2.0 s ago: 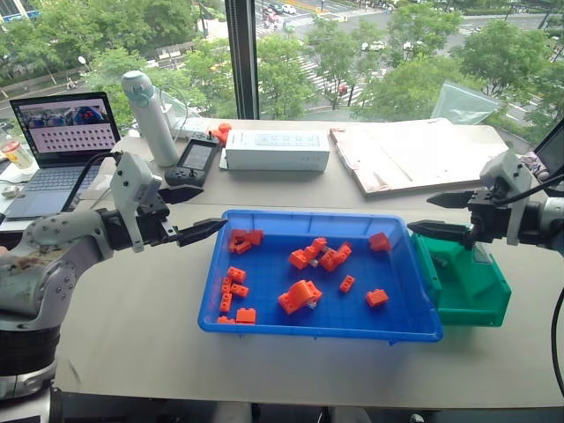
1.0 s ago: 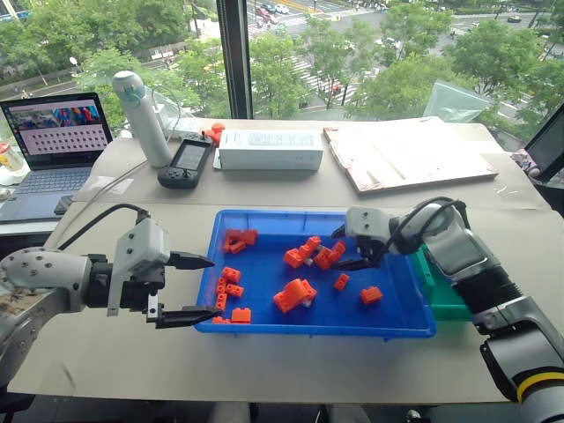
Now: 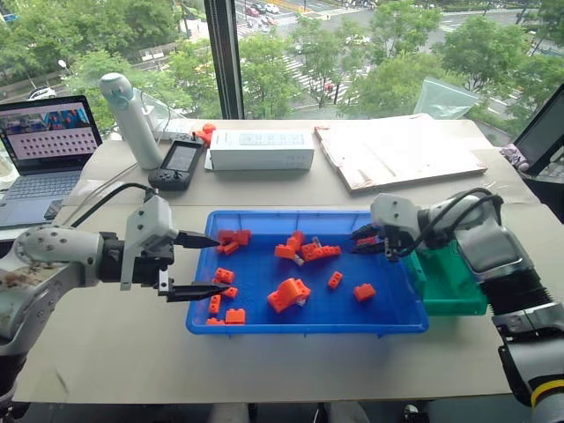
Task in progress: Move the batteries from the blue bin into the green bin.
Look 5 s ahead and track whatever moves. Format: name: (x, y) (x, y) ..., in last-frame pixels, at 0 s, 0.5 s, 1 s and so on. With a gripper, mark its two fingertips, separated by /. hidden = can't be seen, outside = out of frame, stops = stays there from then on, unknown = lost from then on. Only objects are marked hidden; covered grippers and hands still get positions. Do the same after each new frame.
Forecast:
silver battery: (317, 245) (321, 246) (324, 246) (323, 247) (316, 246) (307, 246) (310, 244) (346, 238) (436, 243) (444, 274) hidden
long stepped orange brick stack: (320, 252) (340, 248) (359, 243) (360, 263) stops
left gripper: (220, 243)/(232, 286) (220, 244)/(231, 286) (220, 244)/(230, 287) (221, 241)/(231, 285) (218, 246)/(227, 290) (211, 249)/(220, 293) (211, 250)/(220, 294) (219, 242)/(229, 286) (248, 222)/(257, 266) (234, 242)/(242, 286) (224, 254)/(232, 299)
right gripper: (350, 236)/(350, 251) (357, 234)/(356, 248) (363, 232)/(363, 246) (371, 234)/(371, 257) (321, 231)/(318, 257) (311, 232)/(306, 257) (310, 232)/(307, 256) (345, 226)/(343, 250) (438, 231)/(434, 255) (351, 247)/(357, 282) (299, 262)/(312, 304)

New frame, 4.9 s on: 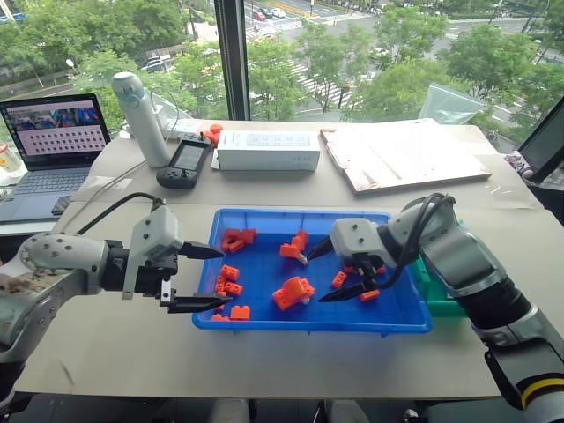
silver battery: (298, 297) (297, 297) (295, 297) (293, 297) (293, 297) (293, 297) (293, 297) (293, 297) (295, 300) (303, 313) (308, 321)
large rounded orange block: (293, 292) (300, 286) (335, 259) (338, 249) (323, 249) (323, 249) (323, 249) (323, 249) hidden (323, 247) (324, 243)
small orange brick: (306, 288) (305, 288) (303, 289) (301, 289) (301, 289) (301, 289) (300, 289) (300, 289) (301, 289) (318, 279) (361, 244)
left gripper: (225, 255)/(233, 299) (222, 253)/(230, 298) (222, 247)/(231, 292) (223, 244)/(231, 288) (221, 245)/(230, 289) (224, 251)/(227, 298) stops
right gripper: (306, 259)/(318, 300) (287, 268)/(299, 307) (323, 245)/(329, 274) (332, 236)/(336, 269) (300, 268)/(314, 308) (298, 278)/(311, 308) (325, 281)/(333, 282) (302, 265)/(308, 290) (298, 275)/(303, 298) (313, 273)/(315, 284) (338, 251)/(341, 267)

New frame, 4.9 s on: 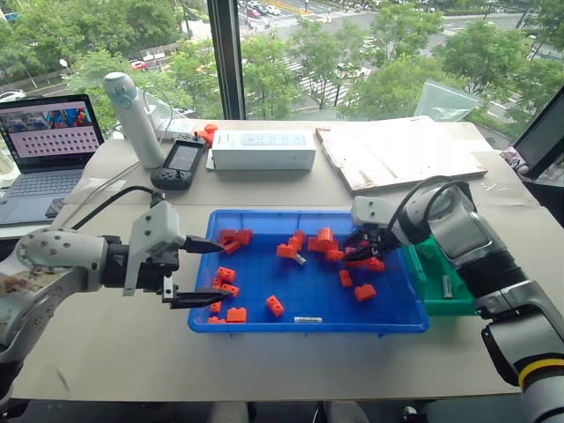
silver battery: (308, 321) (308, 321) (308, 321) (306, 330) (295, 324) (285, 317) (344, 256) (410, 243) hidden hidden hidden
silver battery: (297, 257) (297, 257) (297, 257) (298, 265) hidden hidden (301, 271) (299, 271) (298, 271) (300, 270) (306, 276)
long stepped orange brick stack: (364, 261) hidden hidden (367, 274) (367, 274) (367, 274) (369, 275) (368, 274) (367, 274) (369, 274) hidden
large rounded orange block: (324, 243) (324, 243) (324, 243) (325, 250) (325, 255) stops
small orange brick: (361, 244) hidden hidden hidden hidden hidden (372, 256) (369, 255) hidden hidden hidden
narrow orange brick: (275, 306) (275, 306) (275, 306) (272, 315) (271, 322) stops
small orange brick: (285, 251) (285, 251) (285, 251) (286, 259) (286, 263) (286, 263) (286, 263) (286, 263) (286, 263) (286, 263) (284, 268)
narrow orange brick: (345, 278) (345, 278) hidden hidden (346, 293) stops
blue plastic bin: (307, 273) (307, 273) (307, 273) (307, 282) (307, 288) stops
left gripper: (225, 249)/(230, 294) (226, 257)/(233, 303) (226, 269)/(235, 316) (219, 275)/(231, 323) (214, 272)/(227, 319) (214, 263)/(227, 310) (230, 247)/(241, 293) (249, 236)/(256, 281) (248, 241)/(253, 285) (237, 249)/(242, 293) (235, 250)/(239, 294)
right gripper: (342, 246)/(343, 259) (322, 272)/(333, 297) (305, 289)/(325, 319) (296, 307)/(318, 334) (292, 304)/(309, 329) (289, 304)/(297, 319) (352, 249)/(353, 259) (423, 228)/(421, 243) (397, 251)/(392, 265) (324, 267)/(314, 277) (318, 268)/(302, 288)

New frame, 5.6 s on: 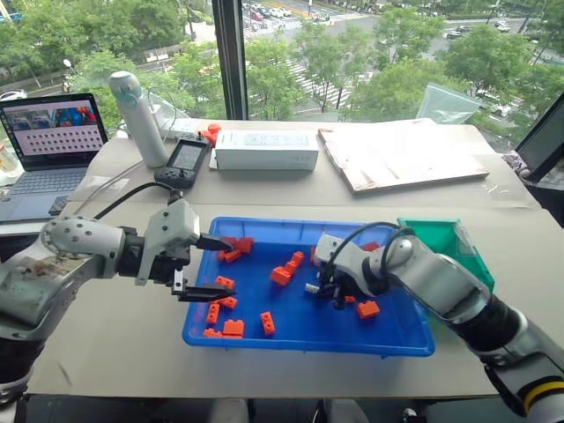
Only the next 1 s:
silver battery: (316, 290) (371, 290) (434, 276)
left gripper: (234, 247)/(237, 293) (238, 240)/(245, 283) (241, 232)/(250, 272)
right gripper: (319, 282)/(315, 294) (380, 264)/(368, 277) (447, 226)/(428, 241)

